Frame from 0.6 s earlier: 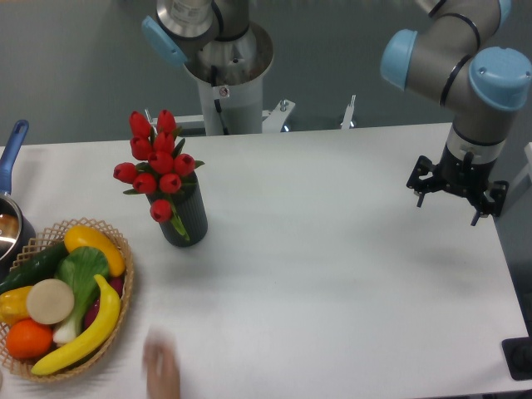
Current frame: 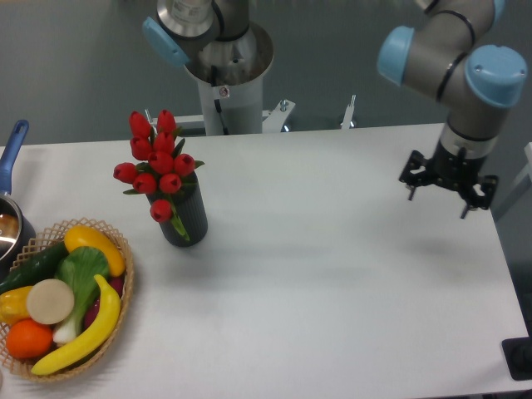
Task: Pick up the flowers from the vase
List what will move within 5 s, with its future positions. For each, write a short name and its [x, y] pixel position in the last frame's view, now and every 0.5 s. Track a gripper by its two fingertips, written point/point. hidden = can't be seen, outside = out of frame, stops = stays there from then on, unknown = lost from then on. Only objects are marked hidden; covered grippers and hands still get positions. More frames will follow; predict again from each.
red tulip bouquet: [160, 172] [160, 172] [160, 172] [160, 172] [160, 172] [160, 171] [157, 171] [140, 168] [134, 160] [136, 155] [135, 151]
gripper: [466, 214]/[417, 197] [398, 197]/[353, 180] [325, 186]/[281, 164] [267, 195]/[228, 167] [233, 184]/[195, 153] [194, 180]/[160, 146] [178, 181]/[149, 145] [160, 173]/[151, 162] [160, 166]/[160, 166] [164, 162]/[164, 162] [163, 152]/[163, 152]

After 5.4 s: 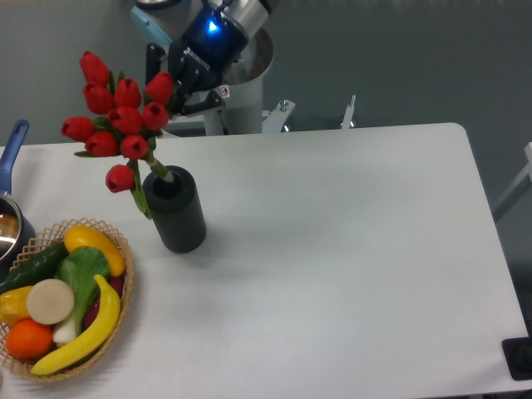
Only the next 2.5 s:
red tulip bouquet: [124, 127] [132, 104] [192, 105] [277, 155] [317, 207] [324, 246]
gripper: [148, 124]/[148, 124] [153, 105]/[153, 105] [204, 100]/[204, 100] [291, 144]/[291, 144] [337, 184]/[337, 184] [348, 222]/[346, 221]

